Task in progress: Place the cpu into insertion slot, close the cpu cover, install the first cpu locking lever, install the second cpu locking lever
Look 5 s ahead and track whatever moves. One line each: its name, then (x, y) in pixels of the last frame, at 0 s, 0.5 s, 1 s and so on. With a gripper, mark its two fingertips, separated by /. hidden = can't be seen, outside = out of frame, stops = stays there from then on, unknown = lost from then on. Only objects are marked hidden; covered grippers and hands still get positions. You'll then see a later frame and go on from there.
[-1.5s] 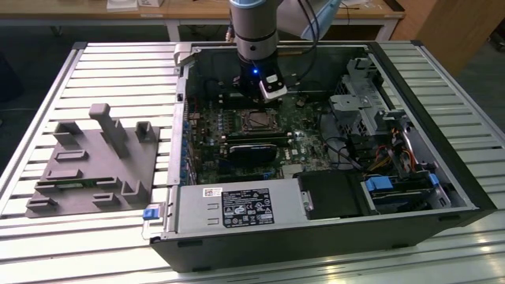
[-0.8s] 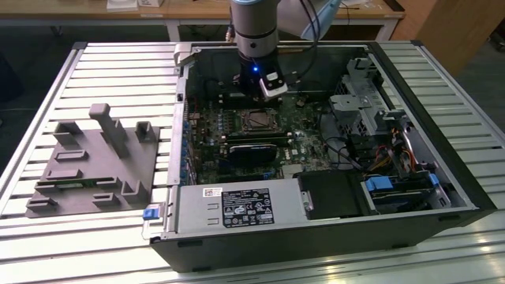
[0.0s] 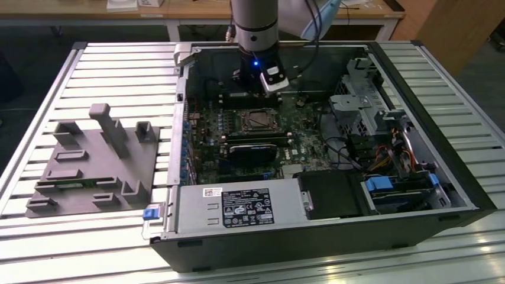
gripper: (263, 106)/(263, 106) (263, 104)/(263, 104) (263, 104)/(263, 104) (263, 105)/(263, 105) (262, 108)/(262, 108) (261, 111)/(261, 111) (261, 114)/(261, 114) stops

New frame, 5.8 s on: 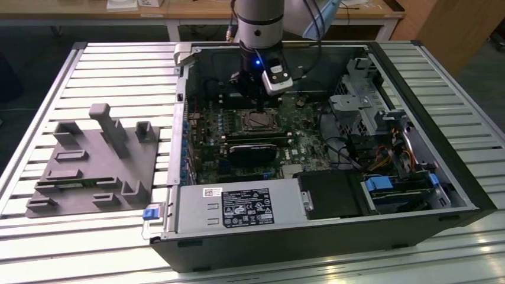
gripper: (261, 115)/(261, 115) (262, 116)/(261, 116) (263, 116)/(262, 116) (263, 115)/(263, 115) (263, 115)/(263, 115) (263, 115)/(263, 115) (263, 116)/(263, 116) (263, 117)/(263, 117) (264, 119)/(263, 119) (264, 122)/(264, 122) (265, 124)/(264, 124)

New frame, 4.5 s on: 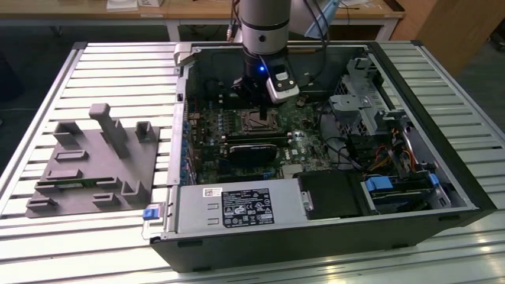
gripper: (264, 122)/(264, 122) (265, 124)/(264, 124) (265, 127)/(265, 127) (264, 128)/(264, 128) (262, 128)/(262, 128) (259, 130)/(259, 130) (257, 132)/(257, 132) stops

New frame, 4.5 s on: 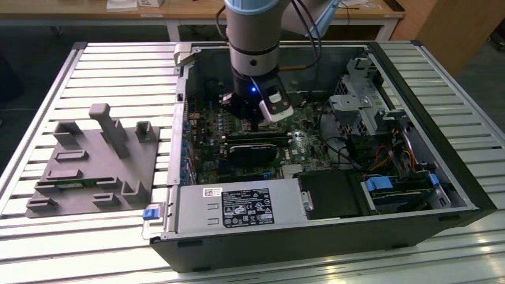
gripper: (255, 132)/(255, 132) (254, 131)/(253, 131) (252, 130)/(252, 130) (251, 133)/(251, 133) (250, 135)/(250, 135) (248, 134)/(248, 134) (247, 134)/(247, 134) (246, 135)/(245, 135) stops

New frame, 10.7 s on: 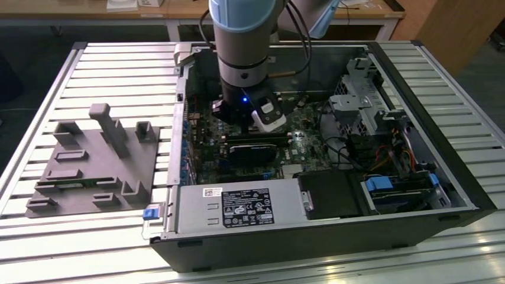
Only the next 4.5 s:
gripper: (246, 134)/(246, 134) (247, 133)/(246, 133) (250, 133)/(250, 133) (254, 132)/(254, 132) (258, 130)/(258, 130) (261, 127)/(260, 127) (260, 123)/(260, 123) (262, 121)/(261, 121) stops

